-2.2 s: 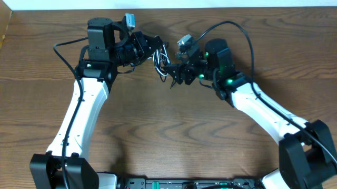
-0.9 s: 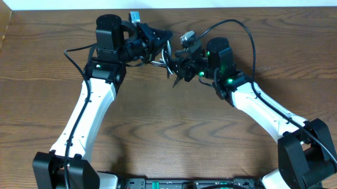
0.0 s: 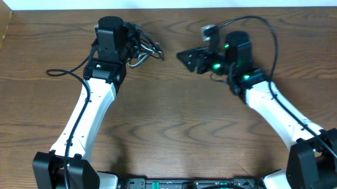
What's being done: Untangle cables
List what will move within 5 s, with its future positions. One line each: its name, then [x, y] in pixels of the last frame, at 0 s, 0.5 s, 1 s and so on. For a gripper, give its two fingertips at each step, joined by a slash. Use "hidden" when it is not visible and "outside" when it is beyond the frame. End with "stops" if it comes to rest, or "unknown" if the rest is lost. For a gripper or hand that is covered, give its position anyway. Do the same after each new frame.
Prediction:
white cable: [142, 55] [139, 57] [147, 63] [153, 64] [158, 63] [169, 56] [182, 50] [162, 55] [165, 59] [175, 62] [176, 65]
black cable: [147, 48] [144, 47] [150, 53] [156, 56] [160, 54] [175, 54] [191, 51] [167, 57] [169, 62] [177, 67] [180, 72]
robot's left gripper: [136, 27]/[136, 26] [132, 28]/[132, 27] [139, 41]/[139, 40] [149, 43]/[149, 42] [150, 41]/[149, 40] [152, 29]/[151, 28] [162, 24]/[162, 24] [171, 31]/[172, 31] [182, 36]/[183, 36] [182, 39]/[183, 39] [183, 42]/[183, 42]
robot's right gripper: [177, 56]/[186, 54] [153, 61]/[165, 63] [148, 57]/[157, 61] [150, 62]/[157, 65] [166, 75]/[167, 76] [200, 70]/[200, 70] [227, 56]/[227, 56] [226, 60]/[241, 60] [206, 44]/[217, 44] [191, 49]/[202, 47] [187, 49]/[194, 53]

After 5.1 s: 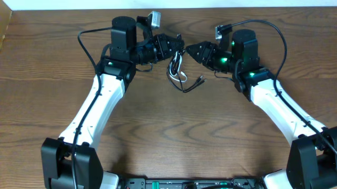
white cable: [176, 66] [176, 67] [177, 63] [179, 55] [187, 54] [178, 65] [157, 72] [184, 60] [191, 80] [180, 84] [175, 88]
black cable: [181, 74] [181, 74] [183, 69] [186, 60] [193, 55] [179, 68] [166, 70] [188, 64] [194, 85] [183, 89] [177, 90]
robot's left gripper: [183, 43]/[183, 43] [183, 43]/[184, 43] [188, 45]/[188, 45] [159, 41]/[160, 41] [154, 57]/[154, 57] [148, 59]/[149, 58] [153, 50]/[154, 50] [192, 50]/[192, 51] [183, 74]/[184, 74] [156, 71]/[164, 72] [166, 56]/[181, 58]
robot's right gripper: [186, 49]/[193, 54] [170, 55]/[175, 60] [168, 57]/[168, 57] [189, 56]/[189, 56] [220, 36]/[220, 36] [267, 39]/[267, 39] [272, 52]/[272, 52] [256, 49]/[268, 54] [246, 50]/[258, 54] stops

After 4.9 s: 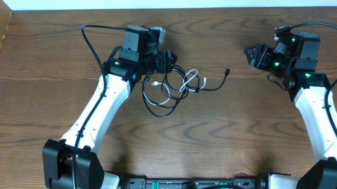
white cable: [175, 88] [175, 88] [175, 88] [175, 88] [179, 75] [184, 58] [182, 53] [177, 54] [172, 56] [175, 46] [171, 27]
black cable: [177, 90] [177, 90] [178, 90] [178, 90] [181, 87] [182, 86] [181, 85] [178, 85] [174, 85] [187, 80] [204, 80]
robot's left gripper: [163, 56]/[178, 57] [184, 76]/[197, 79] [184, 79]/[194, 82] [189, 80]/[190, 80] [197, 29]/[198, 29] [197, 14]/[198, 14] outside outside outside outside outside
robot's right gripper: [245, 49]/[259, 54] [245, 49]/[259, 54] [245, 50]/[259, 54] [245, 51]/[258, 55] [245, 51]/[258, 55] [225, 50]/[239, 52] [205, 52]/[219, 51] [193, 54]/[201, 50] [176, 64]/[185, 59] [192, 70]/[192, 70] [219, 73]/[219, 73]

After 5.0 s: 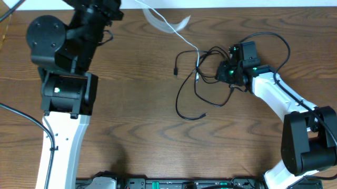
white cable: [171, 27] [161, 29] [153, 31] [145, 33] [147, 34] [154, 34] [152, 34] [152, 34] [167, 50] [191, 64] [199, 73]
black cable: [204, 80] [213, 81] [217, 86] [222, 91] [221, 95] [217, 98] [216, 98] [212, 97] [210, 96] stops
robot's left gripper: outside outside outside outside outside outside outside outside [129, 2]/[130, 1] [170, 21]/[170, 21] [183, 27]/[184, 26]
robot's right gripper: [219, 73]/[219, 73] [230, 76]/[230, 76] [252, 84]/[252, 84] [249, 80]/[253, 81] [222, 62]/[234, 61] [187, 67]/[197, 58] [179, 84]/[186, 76] [178, 65]/[178, 65] [205, 36]/[205, 36] [226, 68]/[234, 67] [235, 94]/[260, 92]

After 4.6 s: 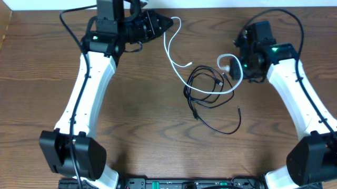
white cable: [196, 67] [200, 75] [194, 77] [183, 80] [173, 81] [168, 63] [172, 57] stops
robot's left gripper: [172, 23]/[173, 22] [183, 27]/[184, 27] [167, 25]/[168, 25] [158, 28]/[158, 28] [142, 6]/[143, 5] [140, 4]/[141, 4] [156, 3]/[157, 2] outside outside outside [155, 4]/[155, 3]
robot's right gripper: [232, 74]/[244, 73] [236, 100]/[261, 98] [236, 106]/[259, 101] [220, 107]/[239, 99] [206, 120]/[217, 106] [209, 100]/[226, 88] [176, 70]/[185, 55] [161, 62]/[170, 47] [171, 59]/[177, 46] [172, 62]/[170, 46] [161, 57]/[161, 56]

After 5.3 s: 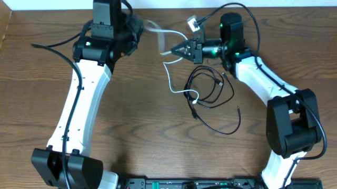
white cable: [174, 60] [205, 55] [261, 38] [295, 40] [287, 21] [321, 31] [330, 40] [325, 39] [321, 54] [311, 57] [299, 57]
robot's left gripper: [139, 28]/[140, 25] [125, 39]/[134, 28] [124, 41]/[134, 31] [125, 40]/[136, 33] [125, 41]/[137, 33] [126, 41]/[138, 33] [130, 41]/[142, 34] [132, 42]/[144, 35] stops
robot's right gripper: [172, 51]/[172, 51] [201, 32]/[201, 32] outside outside outside outside [335, 17]/outside [316, 2]/outside [311, 33]/[335, 44] [289, 38]/[307, 43] [283, 39]/[295, 37]

